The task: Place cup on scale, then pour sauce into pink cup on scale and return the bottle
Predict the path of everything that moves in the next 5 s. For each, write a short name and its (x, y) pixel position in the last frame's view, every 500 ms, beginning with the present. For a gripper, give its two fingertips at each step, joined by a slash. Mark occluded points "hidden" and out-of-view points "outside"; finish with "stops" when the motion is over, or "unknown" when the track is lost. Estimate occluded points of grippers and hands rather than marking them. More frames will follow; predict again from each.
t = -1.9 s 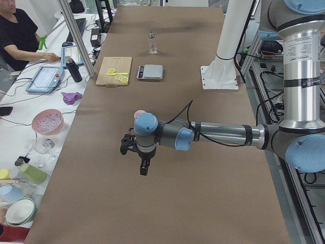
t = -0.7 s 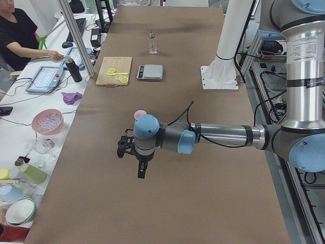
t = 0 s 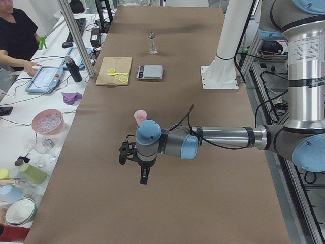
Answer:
robot's left gripper: (144, 180)/(147, 162) (145, 180)/(148, 162) (143, 184)/(146, 165) (143, 184)/(146, 166) (142, 181)/(145, 163) (133, 155)/(136, 138) (133, 128)/(134, 114) (134, 129)/(135, 116) (138, 126)/(138, 114) (140, 123)/(140, 115) (144, 121)/(143, 118)

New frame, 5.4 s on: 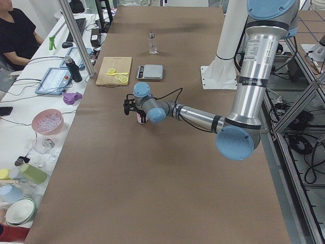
pink plastic cup: (141, 116) (142, 104) (142, 89) (143, 72) (146, 69) (149, 66) stops
robot's left gripper: (144, 120)/(144, 119) (145, 112)/(145, 111) (141, 85)/(141, 85) (147, 71)/(147, 70) (149, 64)/(149, 64) (153, 63)/(153, 62) (154, 65)/(154, 65) (154, 67)/(154, 67) (155, 67)/(152, 60) (154, 69)/(150, 61) (150, 73)/(146, 63)
robot's right gripper: (167, 2)/outside (167, 2)/outside outside outside (156, 5)/(153, 1) (159, 13)/(156, 9) (160, 18)/(156, 13) (160, 20)/(156, 16) (160, 20)/(156, 15) (162, 25)/(159, 21) (167, 35)/(163, 29)

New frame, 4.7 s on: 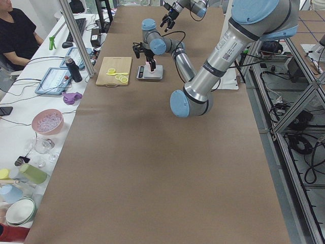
clear glass sauce bottle: hidden hidden hidden hidden hidden (152, 44) (152, 44) (152, 43) (151, 42) (148, 36) (145, 33)
robot's left gripper: (153, 71)/(149, 62) (150, 74)/(147, 65) (148, 77)/(146, 67) (148, 78)/(145, 68) (145, 83)/(143, 74) (135, 96)/(136, 86) (133, 99)/(135, 89) stops
robot's right gripper: (165, 30)/(161, 25) (167, 36)/(163, 30) (163, 43)/(160, 37) (161, 43)/(157, 37) (159, 42)/(155, 36) (155, 43)/(152, 37) (153, 44)/(150, 38) (152, 46)/(149, 40) (152, 47)/(150, 42) (147, 43)/(145, 39) (144, 37)/(141, 32)

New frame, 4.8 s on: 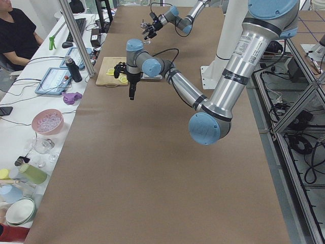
clear glass sauce bottle: (145, 33) (145, 32) (144, 32) (146, 34) (148, 36) (149, 39) (150, 42) (151, 45) (150, 47) stops
robot's left gripper: (132, 100)/(134, 90) (130, 102)/(132, 92) (130, 106)/(131, 95) (130, 107)/(131, 97) (130, 110)/(131, 100) (130, 112)/(131, 102) (130, 113)/(131, 103) (129, 115)/(130, 105) (128, 117)/(129, 107) stops
robot's right gripper: (145, 39)/(143, 35) (142, 35)/(140, 30) (143, 37)/(141, 29) (145, 39)/(143, 32) (147, 41)/(145, 33) (148, 42)/(145, 35) (148, 45)/(145, 37) (149, 48)/(146, 42) (149, 48)/(146, 42) (148, 48)/(145, 42) (146, 48)/(143, 42)

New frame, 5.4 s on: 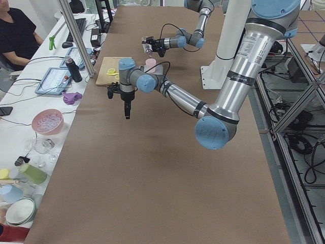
clear glass sauce bottle: (147, 47) (147, 47) (147, 47) (147, 46) (146, 43) (146, 40) (146, 39) (145, 39) (146, 40) stops

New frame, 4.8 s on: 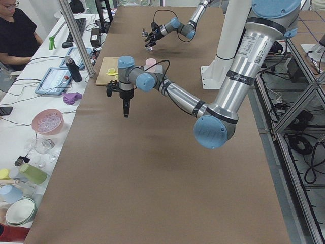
robot's left gripper: (127, 117)/(127, 107) (127, 117)/(128, 107) (127, 117)/(127, 107) (127, 117)/(127, 107) (126, 117)/(127, 107) (122, 119)/(123, 108) (111, 141)/(116, 128) (114, 178)/(119, 160) (124, 189)/(128, 170) (126, 187)/(130, 168) (128, 180)/(130, 161)
robot's right gripper: (146, 46)/(145, 41) (147, 46)/(146, 42) (148, 48)/(147, 41) (154, 45)/(153, 38) (162, 37)/(160, 31) (164, 24)/(161, 20) (159, 15)/(156, 12) (159, 11)/(156, 7) (157, 5)/(155, 1) (159, 3)/outside (160, 4)/(161, 1)

